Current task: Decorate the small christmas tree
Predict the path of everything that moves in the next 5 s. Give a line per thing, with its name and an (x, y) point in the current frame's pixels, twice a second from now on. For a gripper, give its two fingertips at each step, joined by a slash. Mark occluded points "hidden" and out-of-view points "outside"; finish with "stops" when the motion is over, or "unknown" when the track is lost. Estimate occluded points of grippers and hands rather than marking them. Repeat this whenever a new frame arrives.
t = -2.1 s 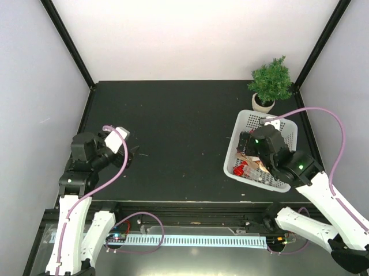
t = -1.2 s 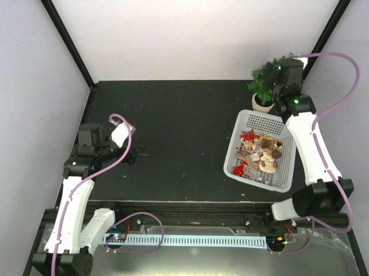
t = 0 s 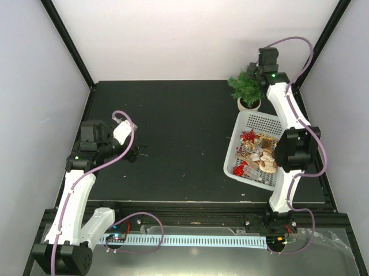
small potted christmas tree: (247, 90) (203, 96) (188, 124) (188, 124) stops
robot's left gripper: (129, 131)/(145, 145) (115, 122)/(136, 137) (111, 121)/(133, 136) (112, 122)/(134, 137) (113, 125)/(134, 140) (122, 128)/(140, 142) (138, 132)/(153, 147) (142, 134)/(157, 149) (145, 133)/(159, 149) (144, 132)/(158, 148) (149, 112)/(163, 133)
robot's right gripper: (256, 69)/(256, 69) (208, 78)/(208, 78) (187, 107)/(188, 107) (183, 110)/(186, 109) (185, 103)/(202, 99) (245, 124)/(259, 128) (247, 145)/(255, 150) (264, 154)/(272, 161) (265, 166)/(272, 173) (269, 167)/(269, 167) (268, 142)/(268, 142)

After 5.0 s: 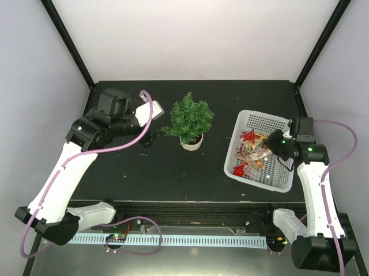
string lights with clear battery box: (255, 169) (255, 156) (255, 141) (255, 127) (250, 121) (246, 119) (236, 121) (223, 125) (215, 126) (208, 126) (200, 126)
robot's left gripper: (150, 112)/(165, 133) (185, 111)/(193, 137) (208, 103)/(216, 128) (229, 106)/(238, 126) (249, 113)/(252, 132) (256, 131)/(257, 131) (224, 115)/(224, 115) (215, 112)/(215, 112) (211, 95)/(211, 95) (202, 86)/(202, 86) (197, 83)/(197, 83)
robot's right gripper: (267, 141)/(267, 141) (264, 116)/(264, 116) (263, 95)/(263, 95) (267, 72)/(267, 72) (266, 71)/(266, 71) (265, 71)/(265, 71) (258, 88)/(258, 89) (246, 105)/(249, 111) (226, 134)/(231, 134) (219, 146)/(232, 144) (219, 145)/(233, 143)

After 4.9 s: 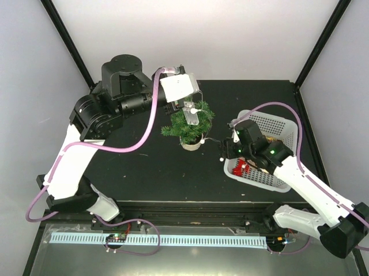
string lights with clear battery box: (201, 126) (194, 126) (194, 125) (199, 122) (200, 113) (196, 102) (195, 95) (194, 95) (195, 94) (195, 92) (195, 90)
red reindeer ornament: (243, 166) (243, 165) (239, 161) (234, 152) (225, 135) (220, 120) (222, 117) (220, 114) (222, 110) (221, 102) (220, 99)
robot's left gripper: (198, 83)/(198, 83) (183, 89)/(183, 89) (173, 119)/(173, 119) (172, 123)/(172, 123) (173, 122)/(173, 122) (172, 115)/(172, 115) (171, 111)/(171, 111) (174, 110)/(174, 110) stops
robot's right gripper: (219, 146)/(233, 143) (222, 136)/(222, 136) (233, 111)/(233, 111) (234, 96)/(234, 96) (232, 68)/(232, 68) (230, 50)/(230, 50) (225, 38)/(225, 38) (229, 46)/(229, 46) (238, 43)/(238, 43) (234, 31)/(234, 31) (232, 28)/(232, 28)

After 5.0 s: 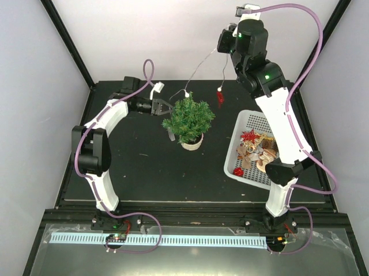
string lights with clear battery box: (195, 90) (195, 88) (201, 95) (209, 98) (207, 104) (205, 111) (199, 119) (193, 123) (188, 125) (182, 126) (178, 127)
red reindeer ornament: (220, 98) (222, 98) (225, 99) (245, 122) (237, 126) (231, 128) (228, 132) hidden hidden hidden hidden
robot's left gripper: (175, 110)/(175, 110) (174, 108)/(174, 108) (175, 109)/(175, 109) (174, 110)/(176, 110) (172, 109)/(174, 109) (168, 103)/(171, 104) (164, 101)/(168, 103) (161, 101)/(165, 104) (163, 114)/(166, 118) (166, 124)/(166, 125) (161, 134)/(163, 141)
robot's right gripper: (232, 26)/(232, 26) (231, 22)/(231, 22) (243, 44)/(243, 44) (266, 39)/(266, 39) (260, 68)/(260, 68) (263, 83)/(263, 83) (255, 109)/(255, 109) (221, 130)/(221, 130) (190, 126)/(190, 126) (172, 121)/(172, 121) (169, 118)/(169, 118)

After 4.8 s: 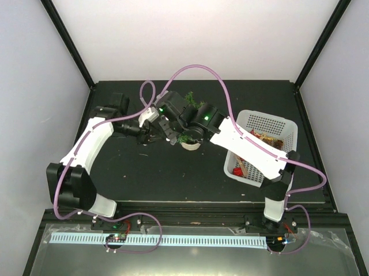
string lights with clear battery box: (179, 126) (175, 127) (174, 129) (174, 130) (176, 132) (175, 133) (175, 134) (176, 135) (176, 135) (175, 137) (175, 138)
robot's left gripper: (163, 133)/(164, 138) (165, 135)/(167, 143) (171, 137)/(173, 142) (175, 138)/(176, 142) (176, 141)/(176, 141) (170, 134)/(172, 140) (176, 131)/(178, 136) (177, 132)/(178, 137) (177, 135)/(178, 140) (176, 141)/(176, 141) (169, 150)/(169, 150)
robot's right gripper: (168, 120)/(168, 120) (168, 115)/(168, 115) (167, 114)/(167, 114) (165, 114)/(165, 114) (164, 115)/(164, 115) (165, 116)/(165, 116) (165, 116)/(165, 116) (164, 116)/(164, 116) (162, 117)/(162, 117) (162, 118)/(162, 118) (168, 122)/(168, 122)

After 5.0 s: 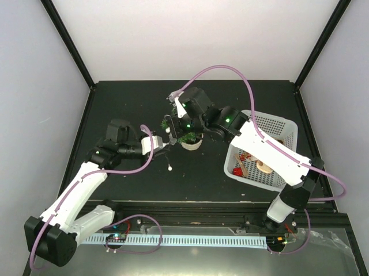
string lights with clear battery box: (175, 139) (177, 141) (185, 139) (194, 136) (196, 141) (189, 144) (183, 144) (180, 144) (181, 143) (181, 140) (180, 139)
robot's left gripper: (169, 151)/(169, 151) (164, 150)/(164, 150) (172, 138)/(172, 138) (184, 143)/(184, 143) (170, 152)/(170, 152) (172, 151)/(173, 153) (177, 151)/(177, 155) (181, 150)/(181, 150) (175, 151)/(175, 151) (173, 150)/(173, 152) (178, 153)/(179, 156)
robot's right gripper: (168, 123)/(168, 123) (179, 129)/(179, 129) (208, 119)/(208, 119) (224, 127)/(224, 127) (215, 142)/(215, 142) (192, 144)/(192, 144) (175, 136)/(175, 136) (174, 137)/(174, 137) (173, 134)/(180, 133) (174, 134)/(182, 132) (170, 125)/(177, 123)

